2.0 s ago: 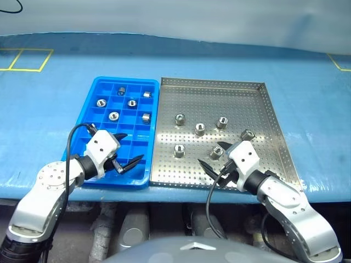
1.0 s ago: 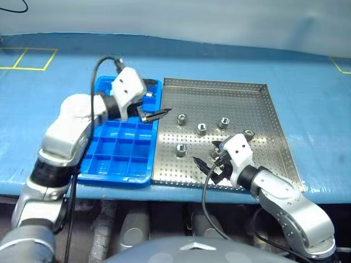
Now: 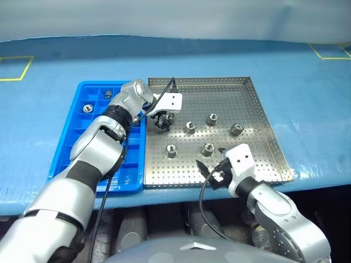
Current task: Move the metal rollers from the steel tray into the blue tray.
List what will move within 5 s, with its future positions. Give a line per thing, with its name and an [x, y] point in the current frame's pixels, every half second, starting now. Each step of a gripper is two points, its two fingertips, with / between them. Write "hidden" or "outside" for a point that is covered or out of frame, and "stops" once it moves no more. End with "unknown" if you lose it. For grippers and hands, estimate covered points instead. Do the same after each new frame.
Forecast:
metal roller: [169, 118] [138, 118] [107, 118] [94, 121] [98, 116] [96, 121] hidden hidden hidden [80, 136] [79, 136]
metal roller: [172, 151] [175, 152] [179, 153] hidden hidden [181, 150] [182, 150] [183, 150] [180, 150] [172, 150] [170, 150]
metal roller: [190, 128] [198, 129] [205, 130] [209, 131] [206, 130] [202, 129] [203, 130] [205, 130] [201, 129] [191, 127] [188, 127]
metal roller: [212, 119] [220, 122] [228, 125] [232, 126] [229, 125] [225, 124] [226, 124] [227, 124] [223, 123] [213, 120] [210, 118]
metal roller: [236, 129] [245, 134] [253, 138] [257, 141] [254, 139] [249, 136] [250, 137] [251, 137] [247, 135] [237, 130] [234, 128]
metal roller: [208, 150] hidden hidden hidden [222, 155] [219, 153] [220, 154] [221, 154] [216, 153] [208, 150] [206, 149]
blue compartment tray: [103, 135] [112, 132] [121, 128] [125, 126] [122, 127] [117, 129] [118, 129] [119, 128] [115, 130] [104, 135] [101, 136]
left gripper: [171, 113]/[168, 129] [139, 113]/[141, 126] [108, 113]/[114, 123] [95, 116]/[102, 124] [98, 111]/[105, 120] [96, 116]/[103, 123] [93, 112]/[104, 121] [93, 110]/[108, 121] [149, 84]/[164, 108] [171, 128]/[168, 150] [174, 141]/[168, 161]
right gripper: [196, 160]/[218, 148] [180, 155]/[200, 141] [164, 150]/[182, 133] [155, 150]/[172, 132] [157, 153]/[175, 136] [160, 153]/[178, 138] [160, 152]/[179, 138] [162, 152]/[181, 138] [188, 150]/[209, 136] [200, 162]/[222, 151] [200, 161]/[223, 151]

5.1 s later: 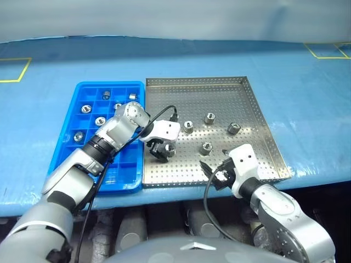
metal roller: [78, 136] hidden hidden hidden hidden hidden hidden [81, 135] [78, 137] [77, 137] [85, 133]
metal roller: [170, 150] [150, 139] [116, 121] [106, 131] [106, 140] [110, 142] [115, 142] hidden hidden [89, 159] hidden
metal roller: [188, 127] [194, 127] [204, 129] [207, 130] [206, 130] [207, 130] [209, 130] [196, 128] [189, 127] [180, 118] [150, 107]
metal roller: [210, 118] [215, 120] [225, 123] [230, 126] [228, 125] [229, 125] [231, 126] [218, 121] [209, 119] [209, 118] [216, 121]
metal roller: [234, 128] [239, 131] [249, 136] [254, 139] [253, 139] [253, 139] [256, 140] [242, 133] [234, 128] [233, 128] [240, 132]
metal roller: [206, 148] hidden hidden hidden [222, 154] [222, 154] [224, 155] [212, 151] [206, 149] [203, 148] hidden
blue compartment tray: [101, 136] [106, 134] [116, 130] [122, 127] [121, 128] [122, 127] [124, 127] [109, 133] [101, 136] [100, 136] [107, 133]
left gripper: [173, 142]/[167, 162] [151, 133]/[152, 146] [115, 115]/[124, 126] [104, 126]/[114, 135] [104, 135]/[113, 144] [108, 132]/[119, 142] [124, 117]/[142, 129] [175, 114]/[184, 130] [192, 120]/[195, 136] [182, 113]/[187, 125] [151, 101]/[161, 111]
right gripper: [200, 161]/[222, 150] [183, 155]/[204, 141] [157, 145]/[175, 128] [147, 150]/[164, 131] [146, 155]/[163, 136] [149, 153]/[166, 134] [156, 151]/[175, 133] [182, 149]/[203, 137] [194, 149]/[217, 140] [186, 147]/[210, 136] [161, 144]/[181, 127]

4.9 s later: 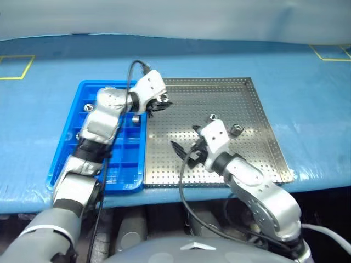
metal roller: [81, 135] [101, 124] [116, 118] [118, 117] [111, 120] [99, 125] [86, 132] [86, 132] [87, 131] [89, 130] [94, 127]
metal roller: hidden [112, 146] [124, 140] [125, 140] [124, 140] hidden [98, 151] [98, 151] [99, 151] [101, 149] [104, 147]
metal roller: [163, 99] [99, 138] [78, 157] [87, 146] [90, 152] [85, 159] [73, 170] [73, 169] [77, 168] [79, 165] [82, 162]
metal roller: [212, 119] [231, 126] [245, 133] [247, 134] [242, 131] [231, 126] [218, 121] [218, 121] [214, 121] [161, 114] [136, 121]
metal roller: [236, 130] [255, 140] [269, 150] [271, 151] [270, 151] hidden hidden hidden hidden hidden [249, 137]
metal roller: hidden [223, 156] [234, 162] [236, 163] [231, 161] [222, 156] [212, 152] [212, 152] [213, 152] [215, 153] [218, 154]
blue compartment tray: [103, 135] [124, 127] [138, 123] [140, 123] [134, 125] [123, 128] [109, 132] [109, 132] [110, 132] [113, 131] [117, 129]
left gripper: [164, 94]/[173, 104] [98, 131]/[110, 139] [74, 151]/[89, 154] [82, 141]/[97, 144] [105, 136]/[121, 143] [148, 116]/[166, 133] [180, 118]/[196, 142] [179, 124]/[194, 148] [176, 132]/[191, 154] [164, 135]/[182, 155] [154, 141]/[173, 160]
right gripper: [171, 141]/[192, 127] [121, 157]/[134, 130] [114, 170]/[123, 142] [115, 169]/[126, 141] [136, 156]/[151, 134] [189, 128]/[208, 117] [216, 119]/[235, 116] [210, 121]/[226, 118] [208, 120]/[220, 118] [155, 116]/[166, 110] [130, 125]/[140, 117]

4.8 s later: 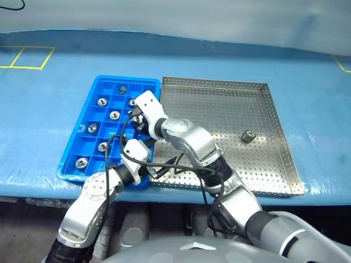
metal roller: [93, 128] [95, 127] [98, 125] [100, 124] [94, 127] [91, 129] [88, 131] [89, 130] [96, 127] stops
metal roller: [82, 163] [83, 161] [86, 159] [87, 158] [83, 161] [80, 164] [78, 166] [79, 165] [84, 161] stops
metal roller: [138, 119] [133, 124] [130, 128] [131, 129] [127, 130] [124, 132] [122, 133] [124, 132] hidden hidden [129, 130]
metal roller: [248, 136] [251, 138] [253, 139] [255, 139] hidden [246, 134] [227, 124] [172, 116] [135, 129] [133, 140] [139, 145]
blue compartment tray: [116, 129] [118, 129] [121, 127] [122, 126] [117, 129] [113, 131] [110, 132] [112, 131] [118, 129] stops
left gripper: [157, 140]/[177, 157] [149, 144]/[167, 163] [143, 147]/[160, 167] [146, 147]/[163, 167] [155, 145]/[170, 166] [160, 145]/[174, 167] [163, 146]/[177, 169] [155, 153]/[170, 176] [148, 159]/[164, 181] [147, 161]/[163, 183] [148, 162]/[163, 186]
right gripper: [132, 123]/[142, 115] [127, 128]/[137, 120] [122, 133]/[135, 123] [152, 122]/[168, 113] [212, 116]/[231, 115] [235, 129]/[253, 128] [219, 125]/[234, 122] [166, 120]/[177, 113] [129, 135]/[140, 125] [129, 147]/[139, 137] [135, 152]/[144, 141]

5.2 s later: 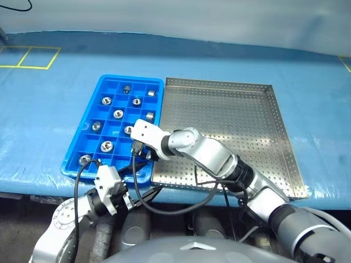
metal roller: [97, 126] [96, 127] [94, 128] [89, 130] [87, 131] [89, 130] [92, 129] [95, 126] [98, 122] [100, 119] [102, 118]
metal roller: [107, 146] [106, 147] [104, 148] [101, 150] [99, 151] [101, 150] [103, 149] [105, 145] [106, 141] [109, 140] [110, 139]
metal roller: [85, 160] [84, 161] [83, 162] [79, 165] [77, 166] [79, 165] [81, 164] [83, 160] [85, 155] [87, 152] [89, 151]
metal roller: [129, 130] [128, 130] [127, 130] [123, 132] [122, 132] [123, 132] [126, 131] hidden [128, 127] hidden hidden
metal roller: hidden hidden [218, 155] [216, 152] [214, 151] [184, 143] [134, 130] [117, 155] [116, 154] [120, 146] [121, 146]
blue compartment tray: [119, 128] [118, 129] [116, 129] [112, 131] [110, 131] [112, 131] [115, 130] [117, 127] [119, 123] [122, 122] [124, 122]
left gripper: [148, 162]/[163, 186] [149, 164]/[163, 188] [149, 167]/[163, 191] [149, 165]/[163, 190] [150, 163]/[163, 189] [152, 172]/[166, 199] [156, 187]/[171, 216] [154, 186]/[167, 218] [148, 177]/[164, 205] [140, 172]/[158, 199] [115, 154]/[138, 173]
right gripper: [134, 153]/[144, 142] [167, 144]/[182, 136] [207, 133]/[228, 129] [204, 145]/[224, 141] [202, 154]/[221, 145] [178, 148]/[190, 139] [131, 138]/[140, 127] [115, 162]/[122, 149] [113, 161]/[120, 149] [116, 153]/[124, 141] [117, 153]/[125, 141]

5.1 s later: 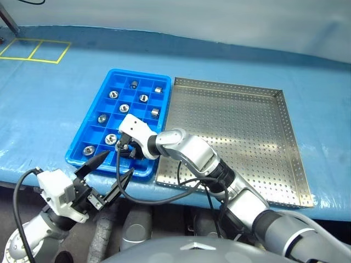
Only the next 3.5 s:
metal roller: [102, 118] [102, 118] [103, 119] [96, 122] [88, 125] stops
metal roller: [111, 139] [111, 139] [111, 139] [106, 142] [99, 145] stops
metal roller: [89, 151] [89, 151] [88, 153] [82, 158] [76, 161] stops
metal roller: hidden [134, 125] hidden [131, 126] hidden [120, 129] stops
metal roller: [121, 146] [120, 155] [121, 159] [119, 161] hidden hidden hidden hidden
blue compartment tray: [124, 122] [125, 122] [125, 123] [118, 125] [110, 127] stops
left gripper: [110, 150]/[134, 168] [109, 150]/[134, 166] [118, 143]/[141, 161] [140, 123]/[162, 142] [154, 113]/[175, 130] [159, 113]/[179, 130] [157, 115]/[177, 132] [156, 116]/[176, 132]
right gripper: [117, 153]/[125, 141] [118, 159]/[126, 146] [132, 146]/[143, 131] [173, 120]/[190, 110] [192, 122]/[212, 117] [193, 124]/[212, 119] [191, 126]/[211, 121] [191, 127]/[210, 121]

